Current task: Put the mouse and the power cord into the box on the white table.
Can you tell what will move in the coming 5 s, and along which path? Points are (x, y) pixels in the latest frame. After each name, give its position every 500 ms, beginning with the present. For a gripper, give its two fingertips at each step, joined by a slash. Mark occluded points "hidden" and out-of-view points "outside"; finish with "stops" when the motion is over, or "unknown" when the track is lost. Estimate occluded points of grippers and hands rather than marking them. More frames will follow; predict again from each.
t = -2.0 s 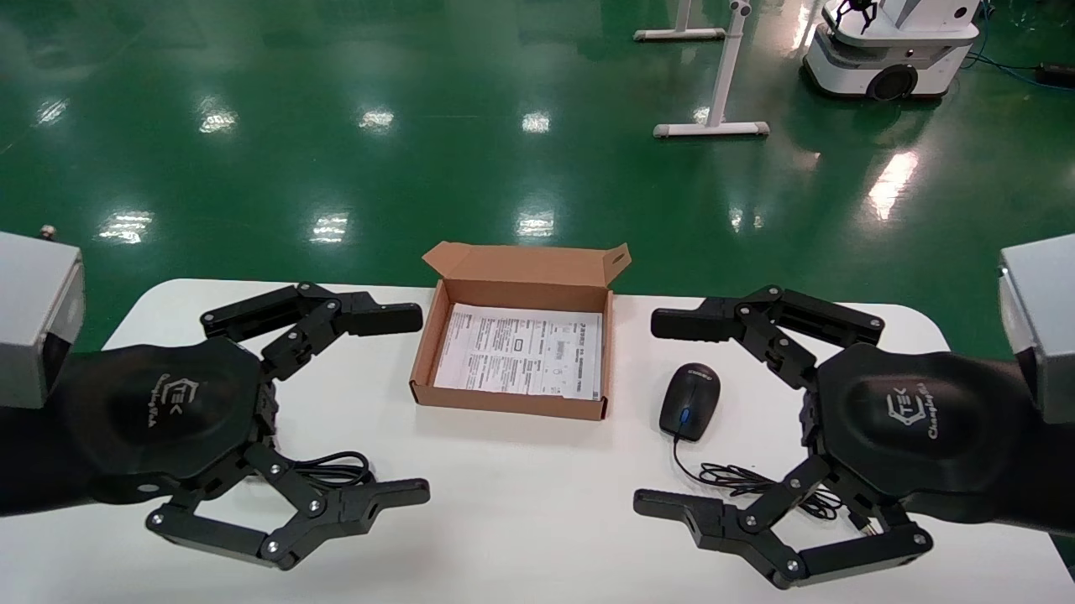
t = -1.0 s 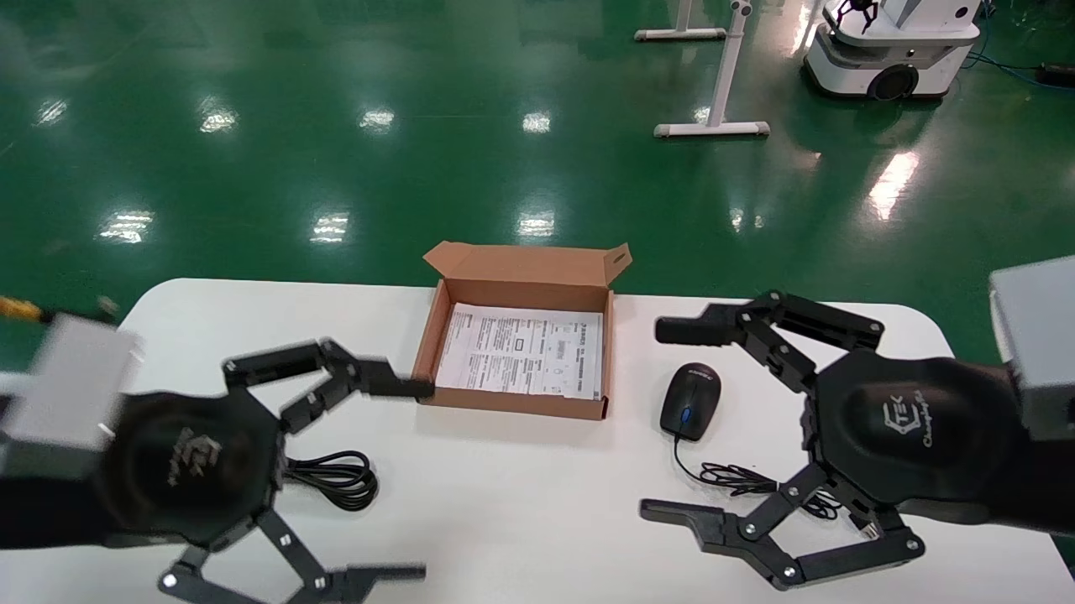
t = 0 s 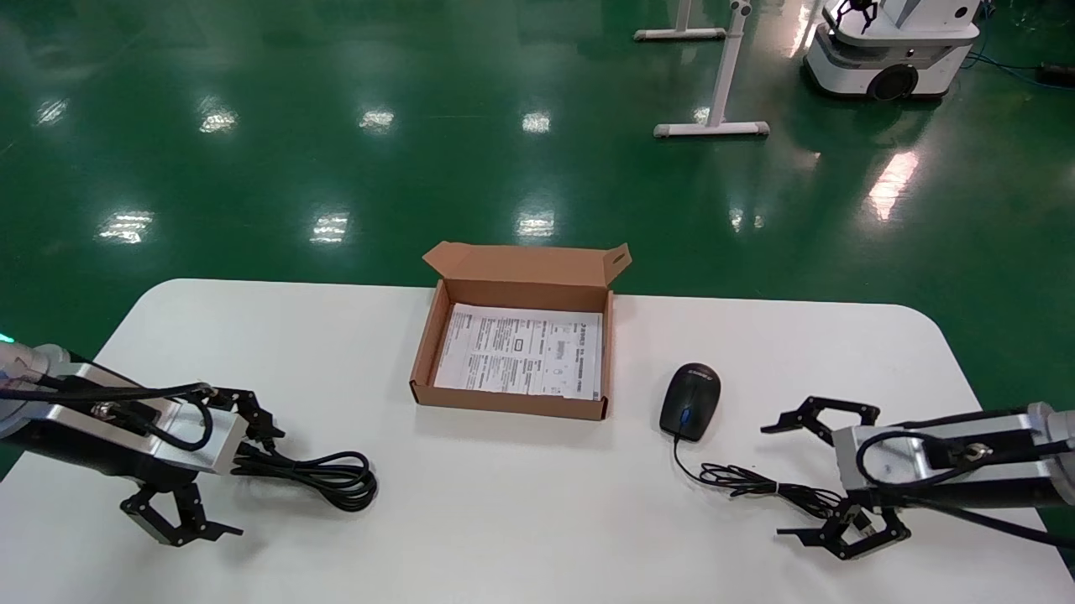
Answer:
black wired mouse: (690, 403) (690, 403) (690, 403) (690, 403) (690, 403) (693, 394) (646, 336) (539, 257) (528, 311) (517, 364) (519, 364)
bundled black power cord: (307, 475) (307, 475) (307, 475) (307, 475) (309, 473) (307, 422) (302, 349) hidden hidden hidden (311, 25)
robot's left gripper: (244, 518)/(282, 442) (251, 500)/(285, 430) (260, 500)/(293, 432) (266, 494)/(294, 439) (278, 481)/(291, 454) (282, 448)/(286, 440) (298, 172)/(297, 165) outside outside outside (361, 2)/outside
robot's right gripper: (792, 521)/(778, 441) (789, 527)/(774, 450) (783, 518)/(773, 445) (779, 511)/(770, 452) (770, 495)/(766, 467) (769, 463)/(768, 455) (734, 258)/(735, 252) (595, 206)/(595, 200) (536, 286)/(535, 281) (530, 333)/(529, 328) (555, 317)/(553, 299)

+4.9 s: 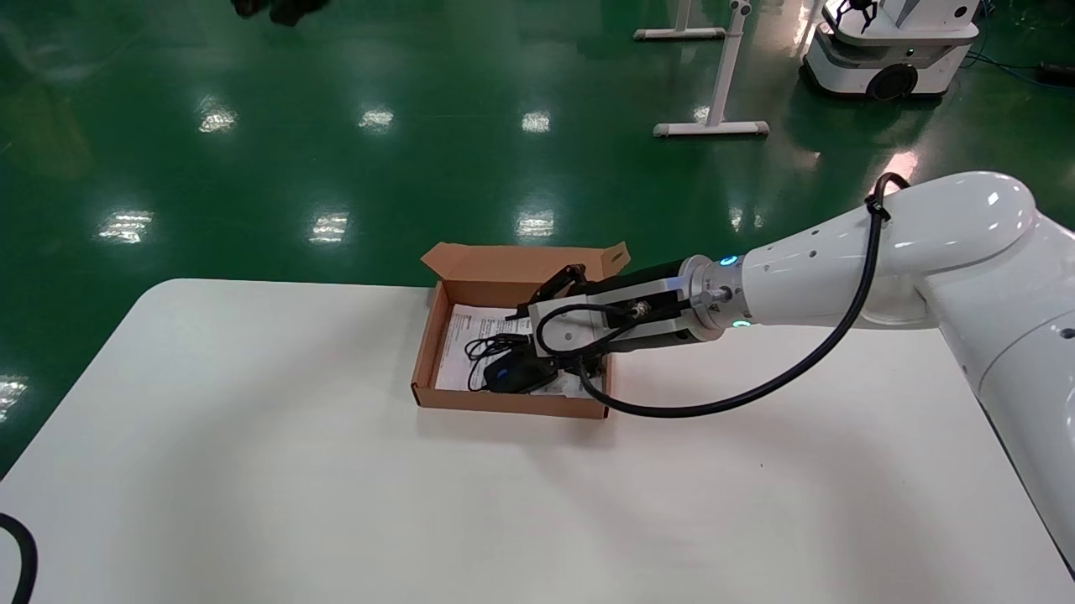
bundled black power cord: (277, 3) (445, 111) (541, 237) (536, 292) (530, 324) (527, 337) stops
robot's left gripper: outside (430, 136)/(428, 129) (506, 253)/(506, 247) (511, 300)/(511, 294) (516, 305)/(516, 293) (535, 318)/(529, 282) (522, 327)/(504, 263) (477, 355)/(457, 267) (412, 452)/(408, 323) (394, 491)/(397, 346) (399, 479)/(400, 339)
robot's right gripper: (539, 326)/(537, 313) (685, 271)/(689, 231) (770, 286)/(782, 224) (770, 293)/(784, 224) (759, 291)/(775, 222) (719, 287)/(743, 217) (690, 295)/(718, 220) (675, 337)/(700, 247) (669, 456)/(679, 326) (670, 497)/(675, 353) (670, 484)/(677, 345)

